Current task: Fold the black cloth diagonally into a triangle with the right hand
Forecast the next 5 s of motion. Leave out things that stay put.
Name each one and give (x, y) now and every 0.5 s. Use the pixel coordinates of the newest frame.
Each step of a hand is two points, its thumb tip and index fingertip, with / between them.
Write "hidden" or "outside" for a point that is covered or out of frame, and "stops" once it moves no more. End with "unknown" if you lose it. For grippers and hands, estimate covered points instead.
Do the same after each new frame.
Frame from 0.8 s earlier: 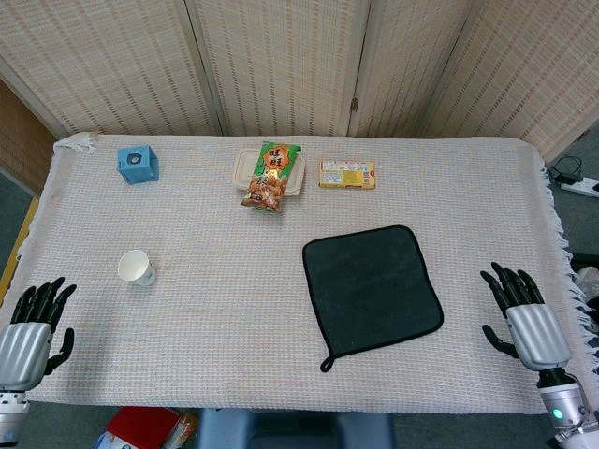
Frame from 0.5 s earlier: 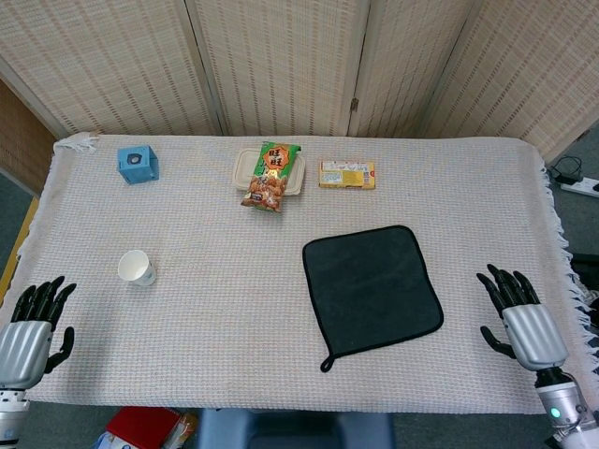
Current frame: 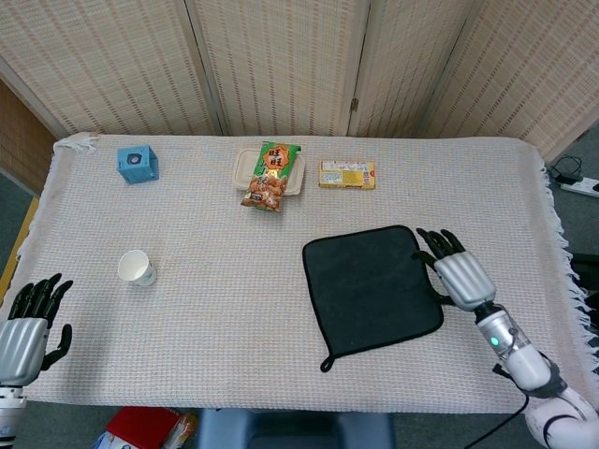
black and yellow cloth: (372, 289) (372, 289) (372, 289) (372, 289) (372, 289) (374, 290) (385, 297) (393, 301) stops
left robot hand: (67, 326)/(72, 282) (53, 321)/(54, 276) (44, 318)/(43, 273) (41, 317)/(40, 271) (43, 317)/(41, 271) (47, 318)/(46, 272) (60, 322)/(60, 276) (65, 324)/(66, 278) stops
right robot hand: (431, 291)/(413, 255) (343, 245)/(338, 220) (308, 238)/(306, 213) (306, 243)/(301, 214) (311, 246)/(303, 216) (326, 254)/(315, 224) (385, 292)/(372, 259) (420, 309)/(407, 276) (432, 314)/(421, 280) (442, 320)/(429, 281) (450, 324)/(434, 279)

